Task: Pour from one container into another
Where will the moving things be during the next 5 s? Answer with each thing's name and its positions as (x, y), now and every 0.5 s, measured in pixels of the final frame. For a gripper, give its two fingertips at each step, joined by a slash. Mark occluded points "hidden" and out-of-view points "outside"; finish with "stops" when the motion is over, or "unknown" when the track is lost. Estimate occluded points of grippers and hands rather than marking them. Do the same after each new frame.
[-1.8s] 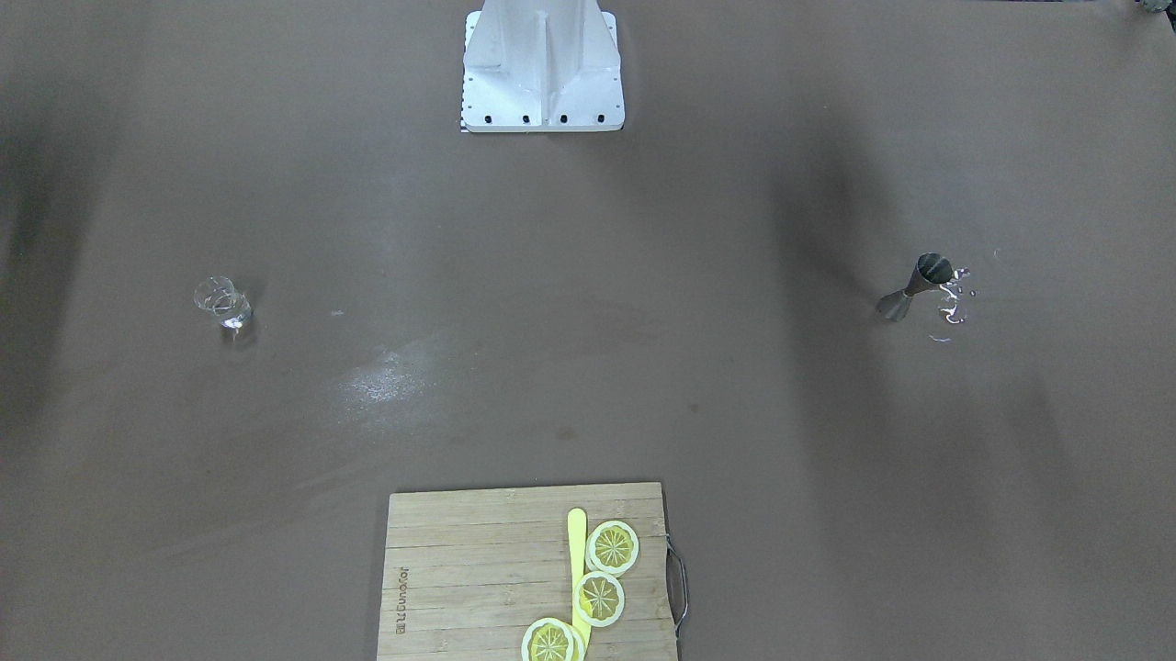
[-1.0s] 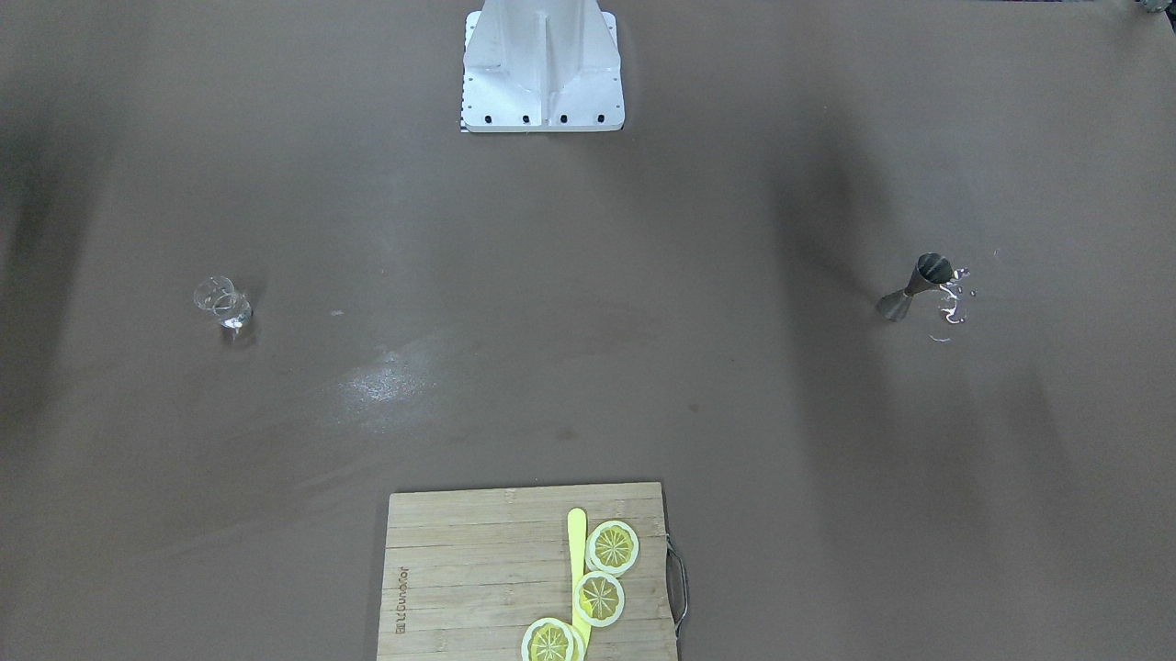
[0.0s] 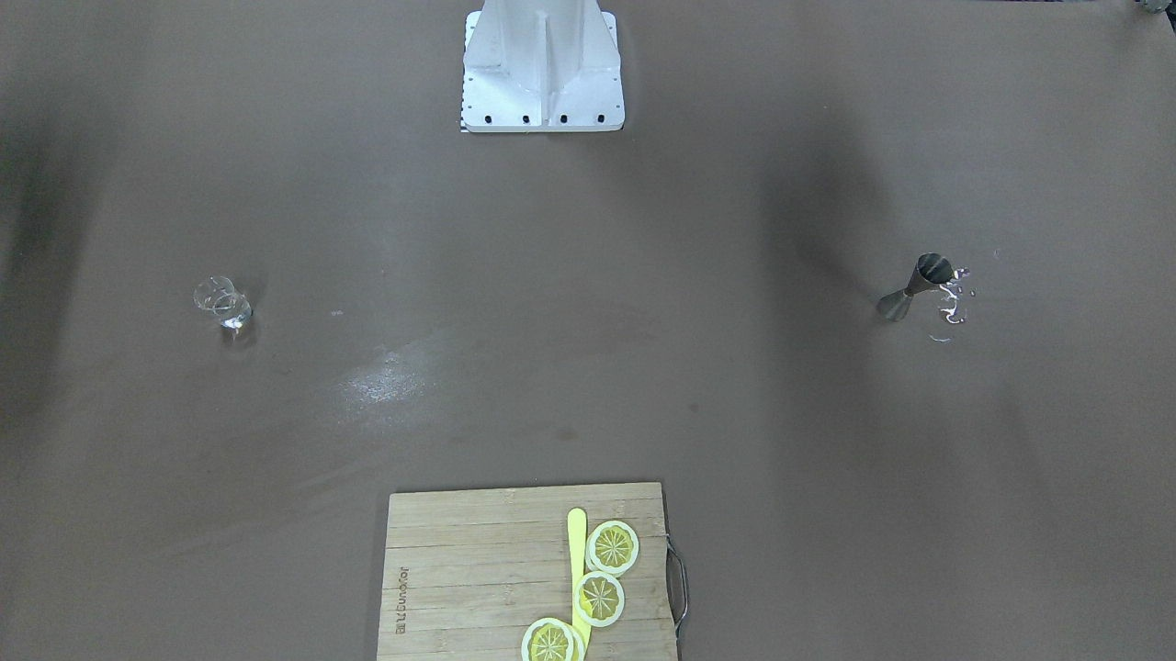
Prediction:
robot's left gripper: outside outside outside outside outside outside (1169, 286)/(1094, 279) (1096, 261)/(1023, 252) (1074, 266)/(1001, 258) (1044, 268)/(973, 262) (1000, 274)/(934, 268)
robot's right gripper: outside outside outside outside outside outside (28, 261)/outside (114, 267)/(48, 314) (150, 275)/(87, 322) (177, 263)/(120, 312) (171, 269)/(119, 319)

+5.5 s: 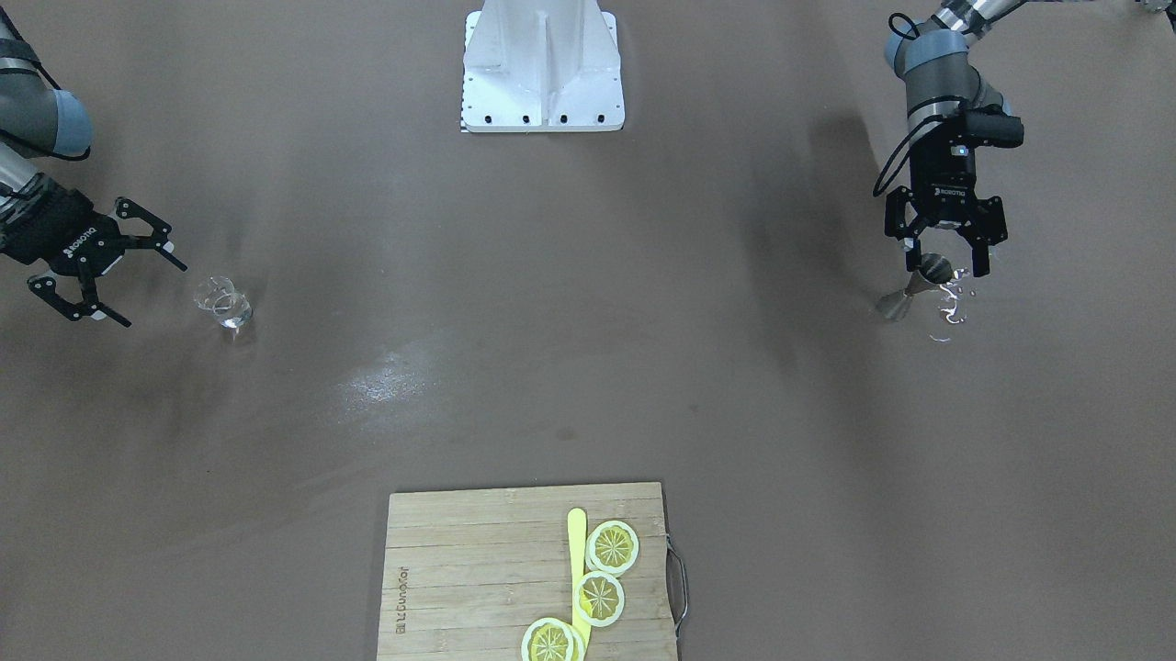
small clear glass cup: (224, 305) (224, 305) (224, 305) (224, 305) (224, 305) (224, 305) (220, 303) (215, 299) (209, 296) (225, 308) (248, 326)
robot's left gripper: (979, 276)/(915, 271) (965, 272)/(903, 267) (966, 271)/(906, 267) (965, 274)/(906, 270) (960, 281)/(903, 280) (953, 287)/(896, 288) (943, 293)/(895, 293) (939, 300)/(893, 301) (933, 305)/(902, 306) (926, 307)/(912, 307) (921, 299)/(908, 299)
robot's right gripper: (193, 273)/(141, 324) (224, 272)/(173, 322) (238, 275)/(188, 323) (250, 281)/(202, 327) (260, 292)/(220, 333) (256, 295)/(220, 331) (254, 298)/(222, 330) (251, 302)/(226, 327) (244, 297)/(220, 323) (242, 303)/(221, 332) (280, 327)/(262, 359)

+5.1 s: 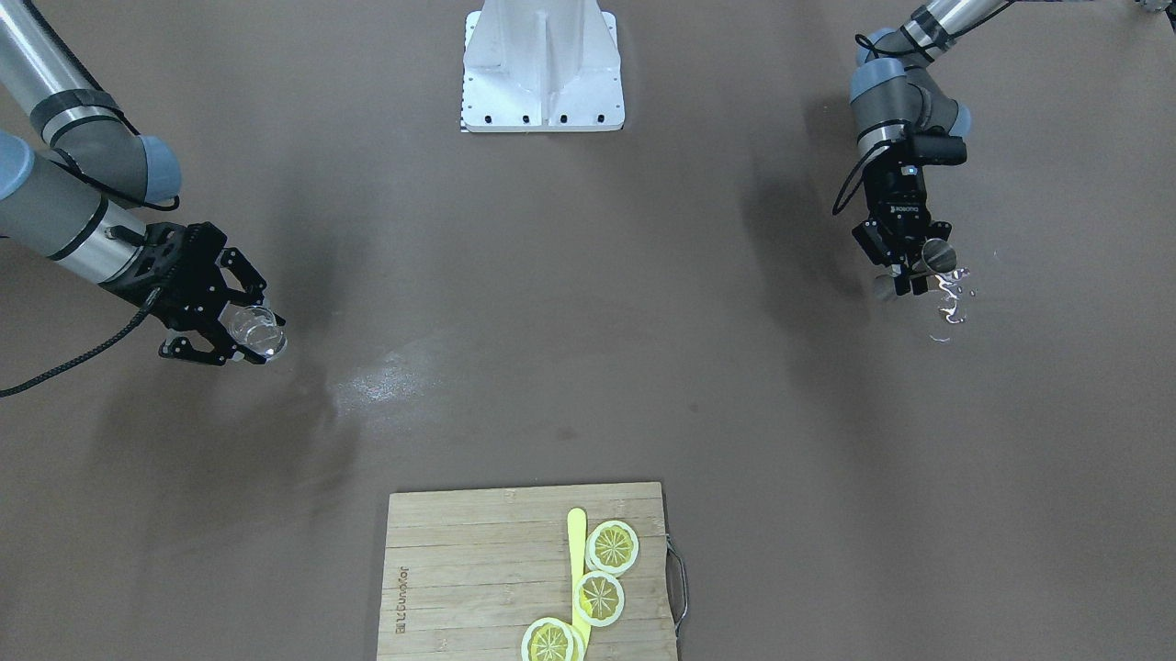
small clear glass cup: (254, 330) (233, 344) (212, 358) (198, 372) (202, 382) (191, 381) (177, 377) (254, 331) (339, 282) (368, 261) (373, 250)
steel double-cone jigger: (915, 270) (912, 256) (908, 242) (892, 230) (834, 225) (768, 222) (702, 220) (630, 259) (557, 300) (514, 301) (482, 286)
robot's left gripper: (921, 294)/(907, 294) (926, 269)/(912, 268) (918, 261)/(904, 260) (900, 262)/(883, 262) (829, 259)/(813, 256) (760, 251)/(744, 245) (691, 256)/(678, 246) (615, 309)/(607, 296) (550, 330)/(545, 317) (479, 326)/(477, 312) (452, 303)/(451, 289)
robot's right gripper: (283, 331)/(266, 364) (277, 337)/(260, 372) (253, 348)/(232, 385) (230, 368)/(206, 406) (237, 379)/(213, 418) (217, 383)/(187, 423) (212, 377)/(182, 417) (285, 350)/(261, 391) (376, 279)/(363, 318) (411, 250)/(403, 288) (406, 249)/(397, 287)

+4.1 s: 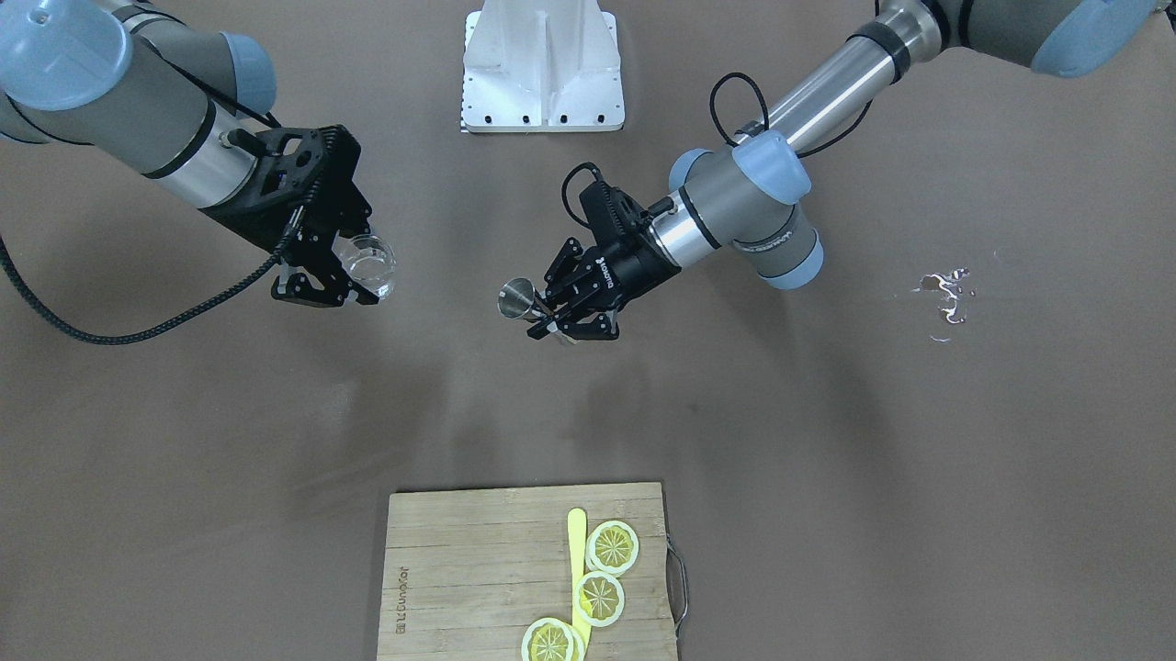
small clear glass cup: (364, 268) (369, 258) (374, 247) (372, 230) (364, 205) (365, 204) (374, 219) (387, 228) (393, 233) (396, 238) (399, 241)
steel double-cone jigger: (536, 312) (505, 297) (473, 281) (458, 274) stops
robot's left gripper: (529, 334)/(525, 321) (464, 315)/(463, 302) (451, 301)/(450, 288) stops
robot's right gripper: (389, 266)/(377, 305) (413, 248)/(405, 286) (400, 247)/(391, 285) (401, 236)/(392, 274) (379, 202)/(373, 239) (370, 210)/(365, 247) (380, 225)/(374, 263) (395, 231)/(389, 270) (395, 234)/(391, 274) (401, 235)/(398, 276) (402, 227)/(400, 268)

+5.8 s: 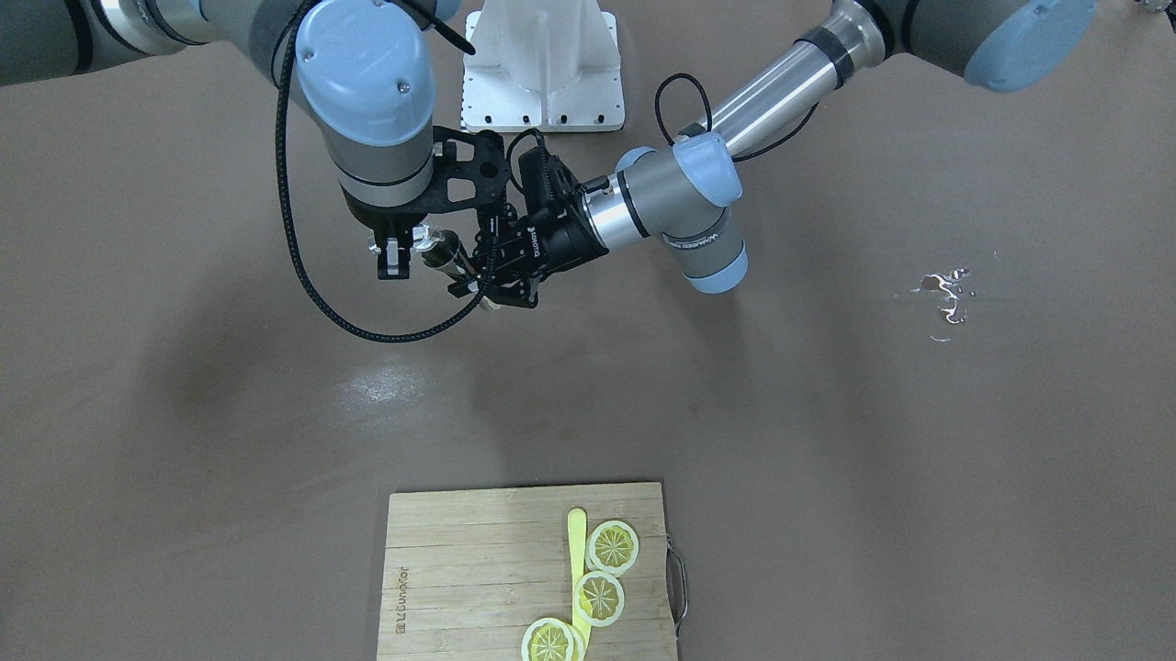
small clear glass cup: (401, 241) (399, 241) (397, 241) (395, 241) (378, 227) (361, 213) (343, 199) (300, 206) (237, 233) (172, 264) (120, 294)
steel double-cone jigger: (459, 268) (458, 266) (457, 265) (456, 263) (457, 260) (459, 258) (461, 255) (463, 246) (506, 232) (564, 215) (656, 184)
robot's left gripper: (451, 291)/(450, 277) (450, 289)/(449, 276) (450, 288)/(449, 274) (449, 286)/(448, 272) (447, 281)/(447, 268) (446, 278)/(445, 265) (452, 278)/(452, 265) (452, 270)/(451, 256) (480, 263)/(477, 250) (547, 244)/(542, 231) (639, 216)/(631, 204)
robot's right gripper: (403, 225)/(405, 266) (403, 225)/(404, 266) (403, 224)/(405, 266) (399, 224)/(401, 266) (398, 226)/(399, 268) (388, 223)/(389, 263) (349, 201)/(348, 241) (304, 200)/(300, 239) (266, 234)/(257, 272) (197, 267)/(175, 302) (144, 297)/(113, 329)

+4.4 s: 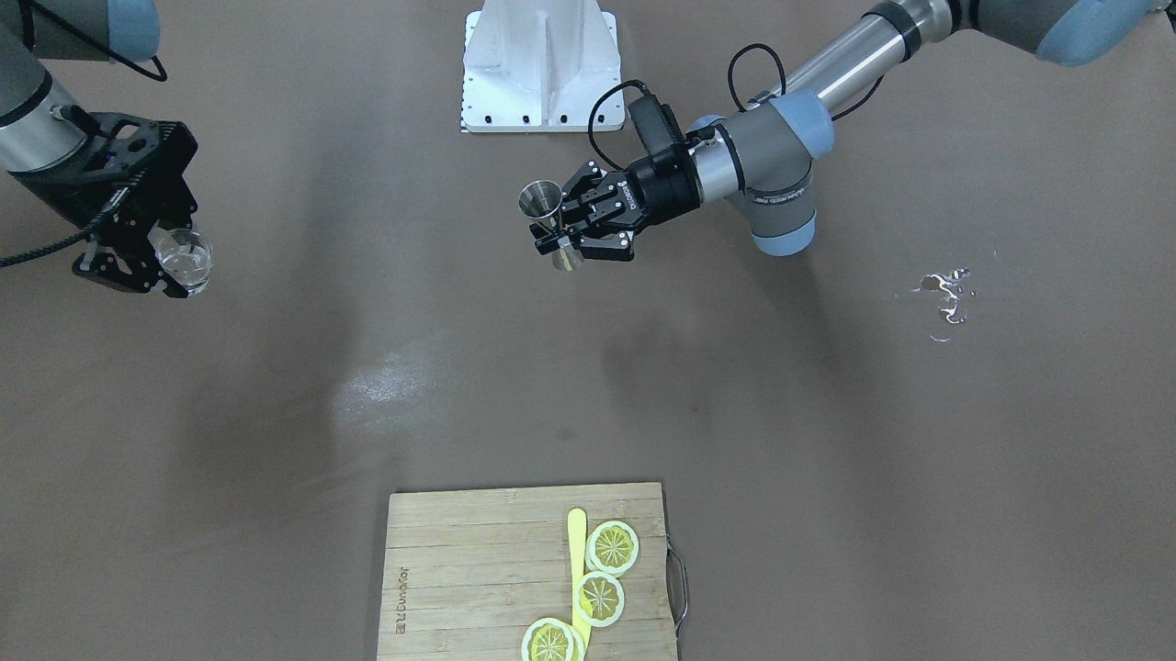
small clear glass cup: (180, 259) (128, 289) (90, 313) (79, 324) (68, 336) (70, 338) (75, 338) stops
steel double-cone jigger: (549, 220) (641, 189) (722, 174) (781, 190) (840, 205) (857, 226) (867, 248) (877, 270) (899, 294) (910, 305) (915, 310)
robot's left gripper: (535, 248)/(531, 235) (623, 221)/(615, 209) (713, 199)/(701, 188) (788, 220)/(770, 213) (850, 240)/(830, 238) (868, 267)/(849, 267) (884, 291)/(867, 294) (892, 309)/(877, 313) (911, 322)/(897, 327) (927, 330)/(915, 336) (926, 335)/(914, 341)
robot's right gripper: (209, 261)/(190, 296) (149, 293)/(119, 325) (128, 319)/(95, 348) (108, 338)/(74, 365) (103, 341)/(69, 368) (112, 342)/(80, 367) (117, 340)/(86, 365) (119, 333)/(76, 368) (122, 317)/(65, 365) (106, 296)/(51, 345) (72, 277)/(17, 327)

